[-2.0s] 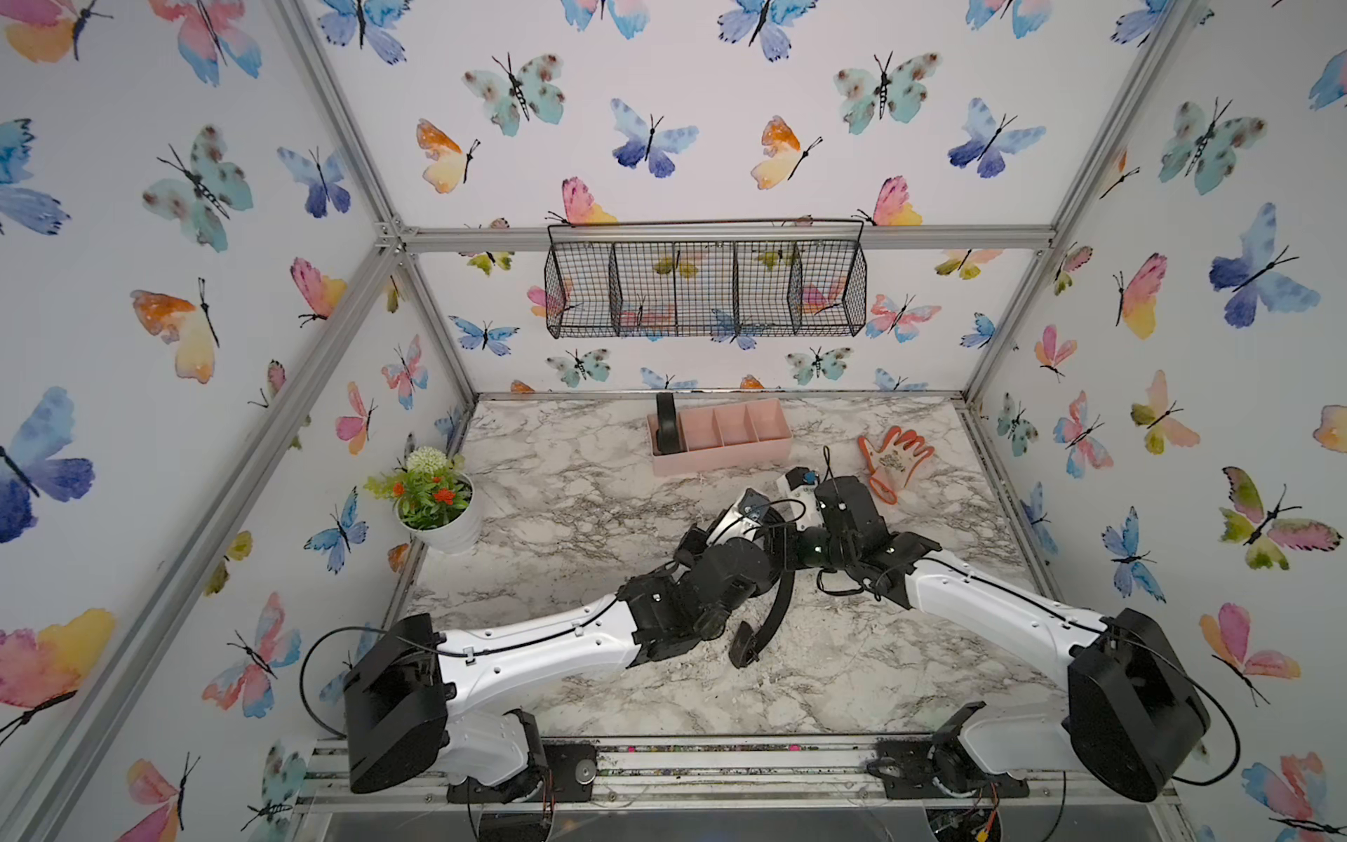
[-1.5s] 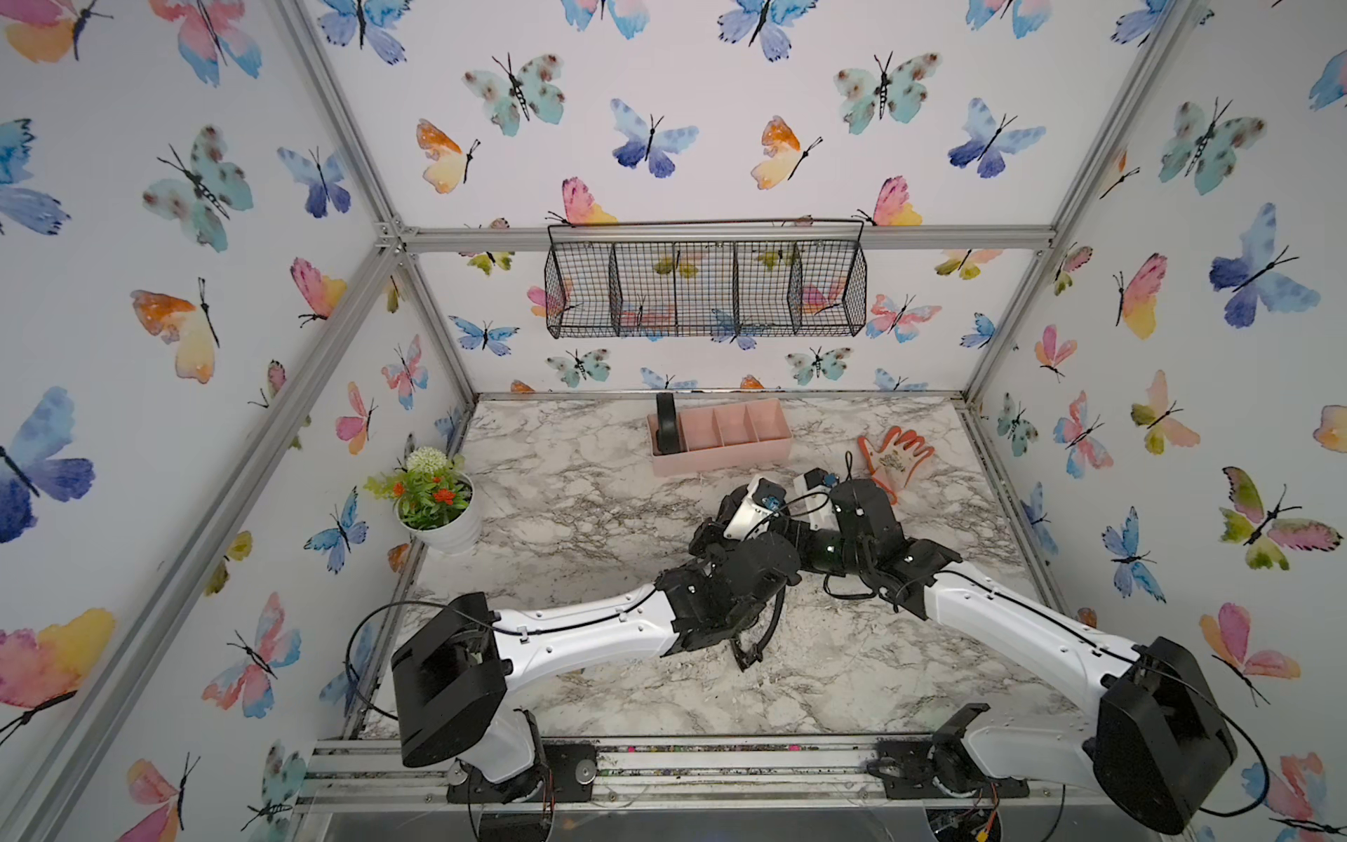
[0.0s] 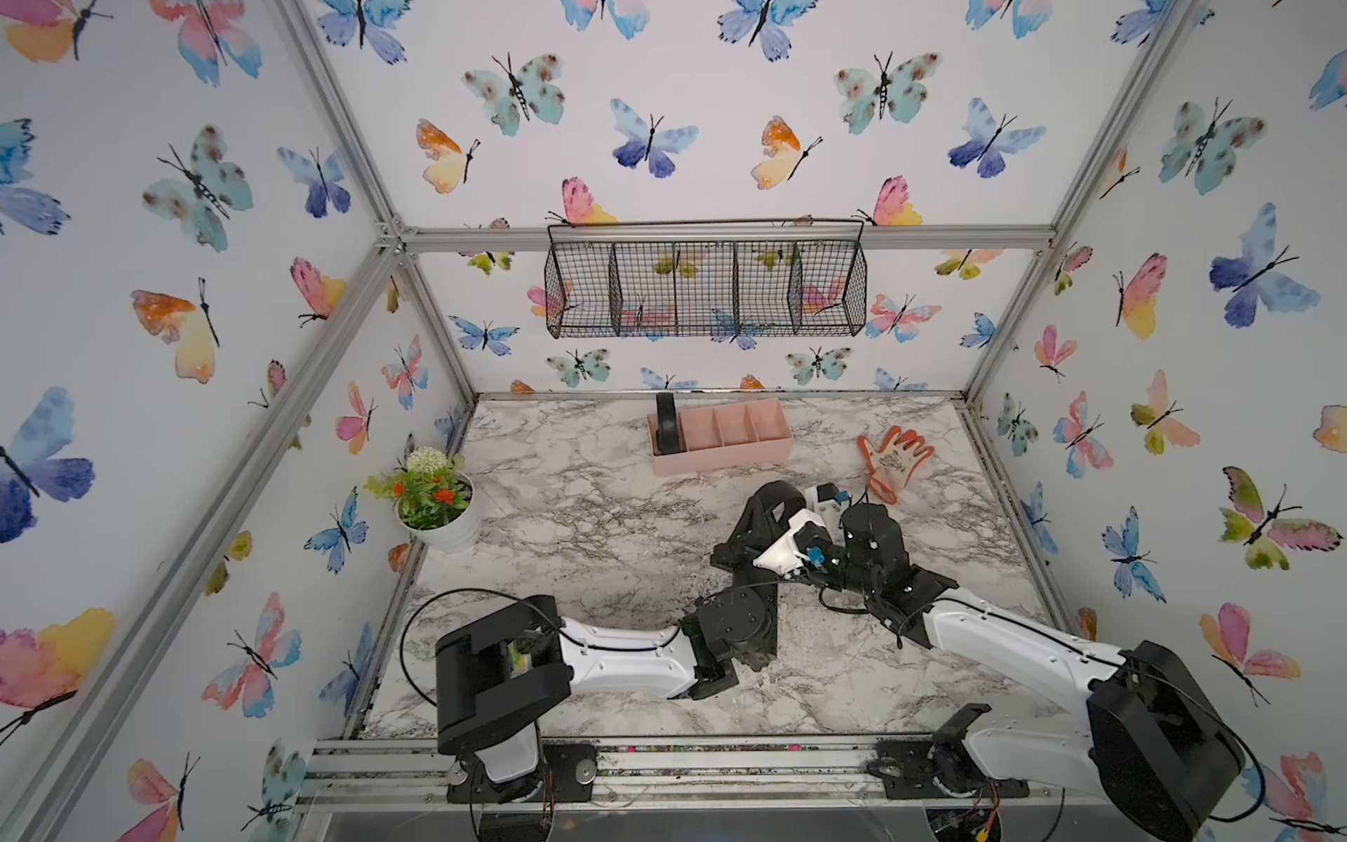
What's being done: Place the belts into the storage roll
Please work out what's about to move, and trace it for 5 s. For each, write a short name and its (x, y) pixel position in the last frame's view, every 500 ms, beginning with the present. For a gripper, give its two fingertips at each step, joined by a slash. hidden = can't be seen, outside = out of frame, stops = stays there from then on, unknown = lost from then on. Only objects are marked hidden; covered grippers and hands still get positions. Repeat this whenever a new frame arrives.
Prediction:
black belt: (768, 528) (768, 519) (768, 509) (768, 494) (762, 476) (762, 474) (764, 475) (758, 484) (758, 489) (759, 495) (766, 506)
robot's left gripper: (755, 500)/(759, 502) (762, 498)/(766, 499) (755, 487)/(759, 489) (750, 466)/(755, 468) (743, 445)/(747, 447) (741, 444)/(746, 446) (741, 447)/(746, 449) (715, 443)/(750, 460) (667, 394)/(732, 420) (722, 458)/(768, 490) (741, 472)/(783, 503)
robot's right gripper: (751, 541)/(762, 548) (754, 537)/(759, 540) (749, 528)/(760, 534) (746, 514)/(759, 516) (750, 504)/(768, 500) (753, 497)/(763, 498) (755, 495)/(757, 495) (755, 493)/(759, 493) (763, 485)/(768, 483) (775, 468)/(781, 464) (778, 480)/(783, 475)

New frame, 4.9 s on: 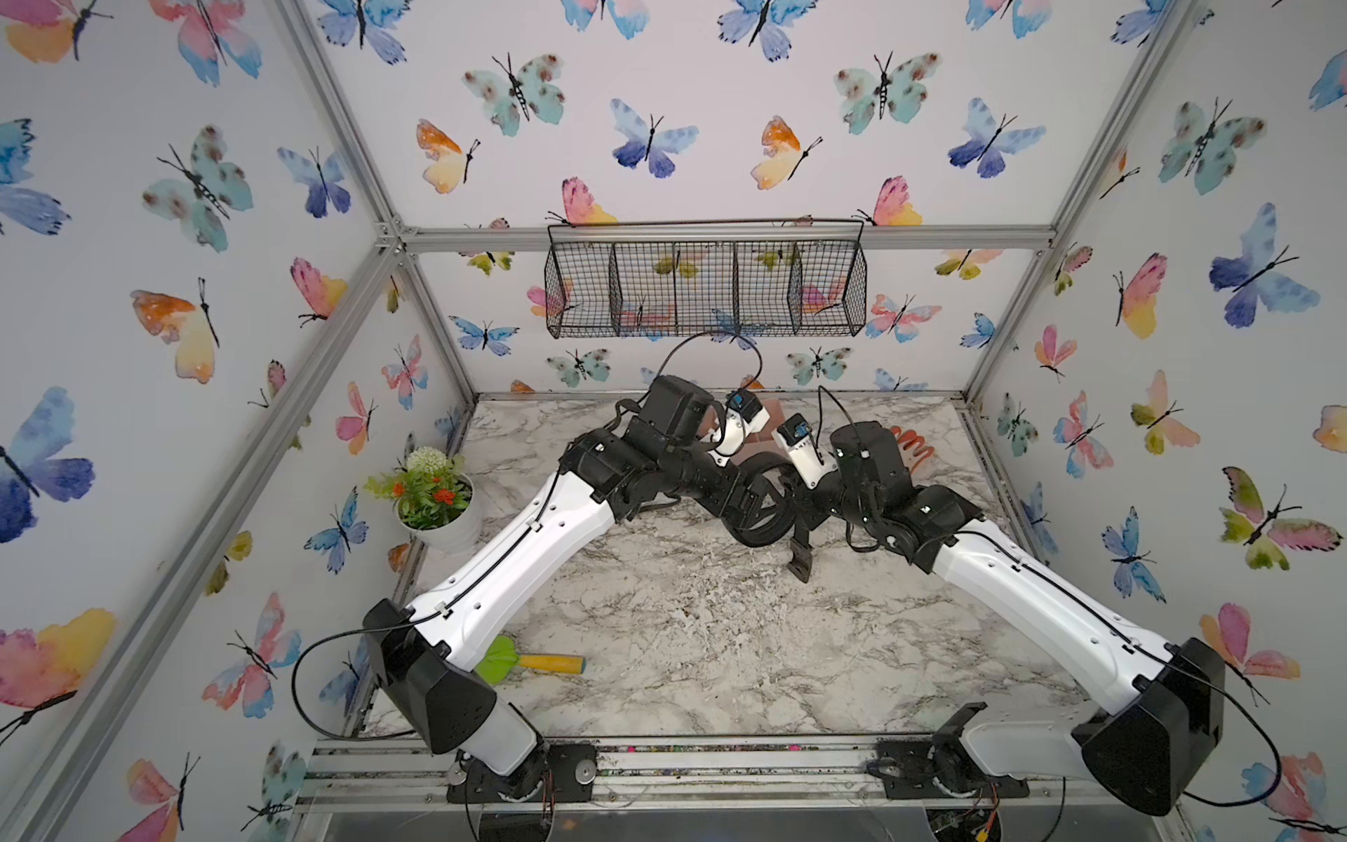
black belt: (766, 503) (766, 518) (753, 501) (741, 485) (728, 463) (718, 423) (728, 400) (711, 398) (705, 408) stops
robot's left gripper: (737, 471)/(780, 502) (753, 476)/(784, 498) (767, 485)/(777, 493) (743, 478)/(756, 486) (720, 436)/(736, 443) (705, 392)/(722, 396) (710, 368)/(727, 371) (693, 366)/(710, 367) (687, 390)/(703, 391) (688, 396)/(703, 395) (686, 404)/(700, 404)
robot's right gripper: (779, 478)/(784, 474) (786, 486)/(792, 481) (790, 487)/(797, 482) (781, 479)/(815, 461) (803, 480)/(860, 466) (796, 510)/(849, 498) (804, 519)/(856, 506) stops

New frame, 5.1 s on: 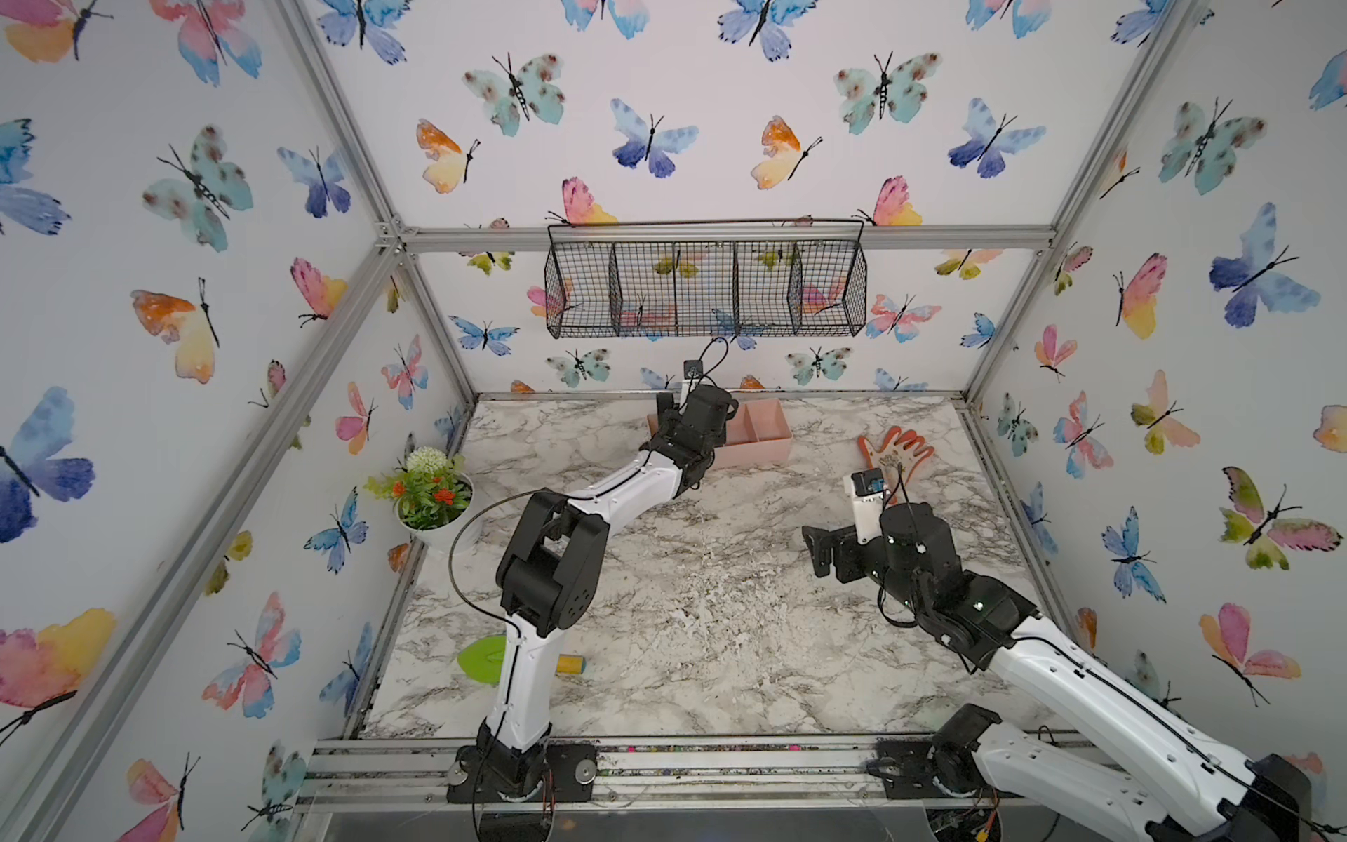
robot's left gripper: (686, 405)/(700, 404) (683, 402)/(697, 400) (682, 407)/(695, 405) (691, 411)/(704, 408) (693, 417)/(706, 416) (693, 421)/(706, 419) (692, 427)/(718, 427) (675, 423)/(722, 420) (599, 430)/(660, 432) (511, 505)/(565, 500) (514, 525)/(567, 519)
robot's right gripper: (804, 528)/(857, 514) (802, 531)/(854, 517) (802, 532)/(854, 518) (802, 532)/(854, 518) (802, 531)/(854, 517) (802, 531)/(854, 517) (802, 531)/(854, 517) (803, 529)/(855, 516) (837, 504)/(897, 501) (899, 500)/(958, 511) (870, 523)/(923, 524)

